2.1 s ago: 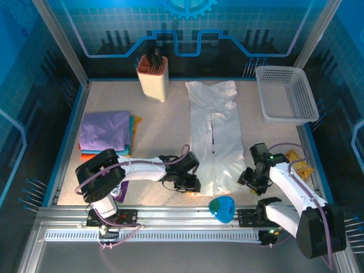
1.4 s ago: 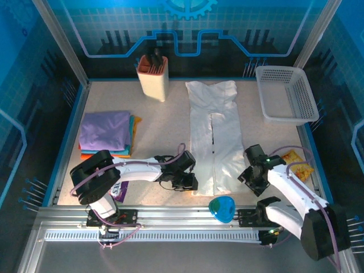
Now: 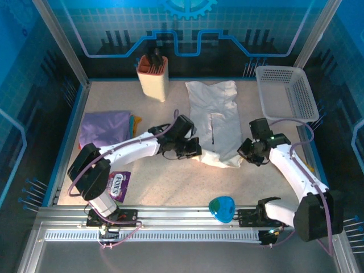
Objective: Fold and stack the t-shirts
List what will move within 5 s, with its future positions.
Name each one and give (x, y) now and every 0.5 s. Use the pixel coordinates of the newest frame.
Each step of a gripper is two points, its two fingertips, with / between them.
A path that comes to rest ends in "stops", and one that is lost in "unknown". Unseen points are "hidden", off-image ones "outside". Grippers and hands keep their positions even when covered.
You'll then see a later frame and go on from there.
white t-shirt: (215, 125) (215, 118) (215, 118) (214, 117) (214, 116) stops
robot's left gripper: (200, 154)/(200, 154) (197, 127)/(197, 127) (192, 122)/(192, 122) (188, 117)/(195, 114) (186, 126)/(194, 123) (196, 150)/(203, 148) (185, 156)/(193, 154) (191, 155)/(196, 153) (192, 154)/(197, 152) stops
robot's right gripper: (243, 156)/(243, 156) (237, 126)/(237, 127) (234, 115)/(235, 116) (229, 111)/(240, 122) (228, 115)/(241, 128) (216, 117)/(228, 129) (217, 98)/(227, 110) (231, 128)/(243, 138) (235, 140)/(245, 148) (236, 141)/(240, 144) (237, 143)/(238, 143)

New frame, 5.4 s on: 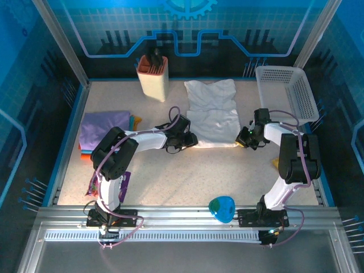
white t-shirt: (212, 115) (211, 123) (210, 131) (209, 139) (210, 140) (210, 141) (210, 142) (212, 145) (212, 138) (211, 129) (211, 127)
robot's left gripper: (190, 145)/(195, 143) (192, 144)/(194, 144) (191, 151)/(191, 151) (184, 172)/(186, 172) (183, 178)/(189, 176) (185, 179)/(190, 177) (189, 179)/(189, 179) (187, 179)/(187, 179) (187, 163)/(187, 163) (189, 130)/(189, 130) (187, 119)/(187, 119)
robot's right gripper: (237, 142)/(238, 143) (237, 143)/(238, 143) (237, 149)/(237, 149) (236, 169)/(236, 170) (237, 171)/(238, 172) (237, 171)/(238, 172) (238, 171)/(238, 171) (240, 174)/(241, 174) (240, 158)/(240, 159) (237, 127)/(237, 128) (235, 118)/(236, 119)

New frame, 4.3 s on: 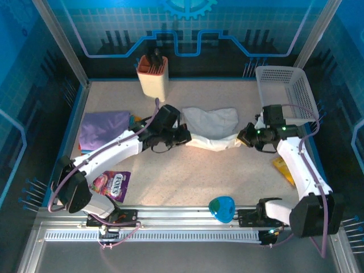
robot's left gripper: (189, 139)/(190, 139) (187, 126)/(187, 126) (188, 112)/(188, 112) (186, 111)/(186, 111) (176, 108)/(183, 105) (197, 109)/(203, 106) (193, 117)/(198, 114) (185, 114)/(189, 110) (207, 131)/(212, 127) (204, 140)/(208, 137) (197, 152)/(200, 150)
robot's right gripper: (238, 138)/(239, 139) (236, 122)/(236, 123) (235, 111)/(235, 112) (232, 109)/(232, 110) (226, 99)/(236, 110) (224, 102)/(234, 114) (218, 121)/(226, 133) (220, 119)/(228, 130) (216, 97)/(224, 108) (216, 99)/(222, 111) (216, 109)/(222, 121)

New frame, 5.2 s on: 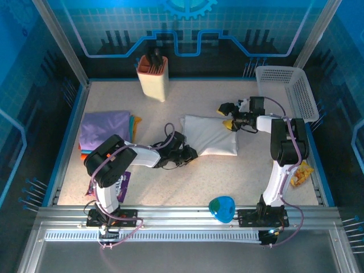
white t-shirt: (208, 136) (209, 135) (209, 135) (209, 135) (211, 136) (204, 136) (170, 135) (147, 140) (146, 142) stops
robot's left gripper: (195, 159)/(197, 157) (184, 146)/(195, 142) (171, 139)/(184, 136) (180, 135)/(191, 133) (190, 137)/(196, 136) (187, 139)/(187, 139) (152, 125)/(153, 125) (129, 124)/(129, 124) (129, 126)/(130, 126) (128, 132)/(128, 133) (119, 134)/(128, 135)
robot's right gripper: (217, 111)/(223, 123) (220, 107)/(228, 118) (222, 121)/(232, 131) (225, 129)/(234, 140) (226, 130)/(235, 141) (229, 129)/(237, 141) (229, 127)/(236, 140) (228, 129)/(235, 141) (212, 131)/(222, 141) (177, 135)/(189, 141) (159, 142)/(174, 145)

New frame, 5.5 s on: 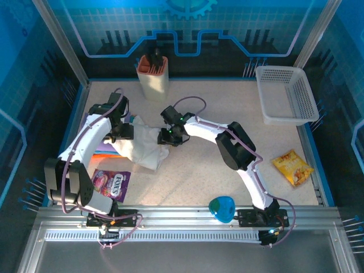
white t-shirt: (142, 143) (155, 142) (185, 135) (193, 127) stops
robot's left gripper: (113, 137)/(128, 137) (112, 138)/(128, 137) (122, 137)/(138, 135) (142, 132)/(154, 128) (156, 125)/(165, 121) (159, 124)/(168, 121) (159, 122)/(167, 120) (163, 122)/(167, 120) (167, 121)/(167, 121) (169, 112)/(169, 112) (175, 110)/(175, 110)
robot's right gripper: (160, 144)/(167, 146) (180, 139)/(181, 139) (207, 128)/(208, 128) (211, 118)/(218, 118) (210, 107)/(223, 106) (203, 106)/(212, 106) (200, 110)/(207, 110) (199, 110)/(203, 110) (203, 109)/(205, 109) (208, 108)/(209, 108) (220, 114)/(220, 114)

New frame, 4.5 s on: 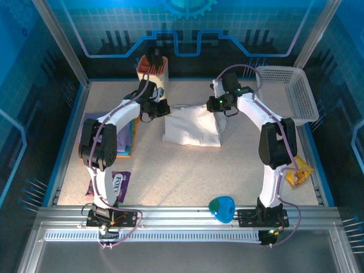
white t-shirt: (194, 126) (196, 126) (198, 125) (196, 127) (196, 127) (196, 127) (196, 127) (199, 129) (199, 130) (201, 138) (202, 139)
robot's left gripper: (169, 112)/(169, 112) (175, 111)/(175, 111) (182, 103)/(182, 103) (176, 107)/(181, 106) (174, 105)/(181, 103) (185, 109)/(192, 106) (183, 110)/(189, 107) (179, 111)/(185, 107) (185, 139)/(191, 136) (190, 149)/(197, 147) (167, 139)/(178, 135)
robot's right gripper: (208, 108)/(209, 108) (220, 114)/(220, 114) (223, 112)/(223, 112) (221, 113)/(221, 113) (215, 107)/(226, 111) (206, 109)/(215, 115) (208, 109)/(215, 116) (211, 109)/(220, 115) (205, 132)/(212, 140) (209, 136)/(218, 143) (212, 133)/(221, 140)

